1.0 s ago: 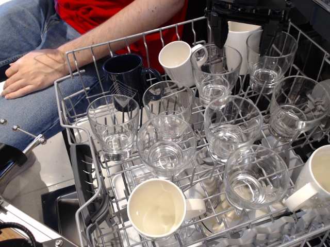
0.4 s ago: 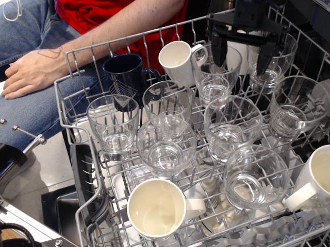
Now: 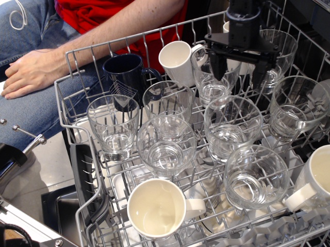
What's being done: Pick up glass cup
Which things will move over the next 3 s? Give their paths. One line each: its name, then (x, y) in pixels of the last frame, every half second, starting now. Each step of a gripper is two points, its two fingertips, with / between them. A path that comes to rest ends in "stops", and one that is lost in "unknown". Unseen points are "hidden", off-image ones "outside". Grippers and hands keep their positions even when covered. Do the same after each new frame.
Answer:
clear glass cup: (232, 128) (232, 128) (232, 128) (232, 128) (233, 129) (241, 124) (247, 107)
black robot gripper: (219, 80)/(255, 88) (209, 88)/(241, 97) (207, 100)/(236, 111) (204, 108)/(230, 120) (205, 113)/(219, 120) (211, 116)/(221, 117) (216, 97)/(228, 93)

